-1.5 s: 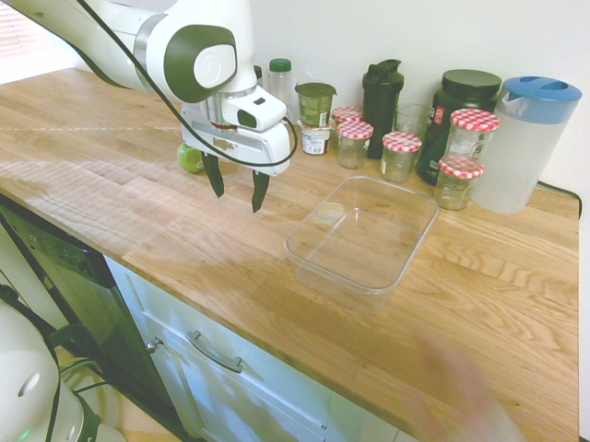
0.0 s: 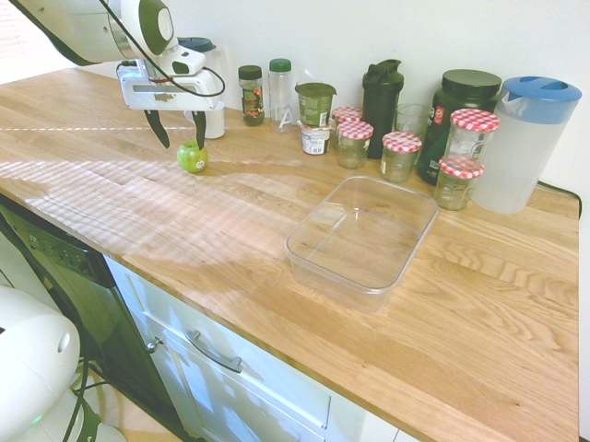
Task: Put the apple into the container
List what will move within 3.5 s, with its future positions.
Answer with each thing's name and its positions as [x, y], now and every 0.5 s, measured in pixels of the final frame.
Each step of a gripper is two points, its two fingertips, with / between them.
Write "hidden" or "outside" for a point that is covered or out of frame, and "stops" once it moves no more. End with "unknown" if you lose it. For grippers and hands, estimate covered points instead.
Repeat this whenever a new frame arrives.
green apple: [193, 157] [193, 157] [192, 157] [204, 127] [264, 107] [327, 170] [350, 208] [355, 225]
gripper: [202, 145]/[170, 144] [208, 155]/[178, 154] [208, 156]/[181, 155] [216, 131]/[192, 130] [288, 111]/[261, 107] [347, 178]/[316, 167] [369, 215]/[337, 202] [377, 234]/[347, 221]

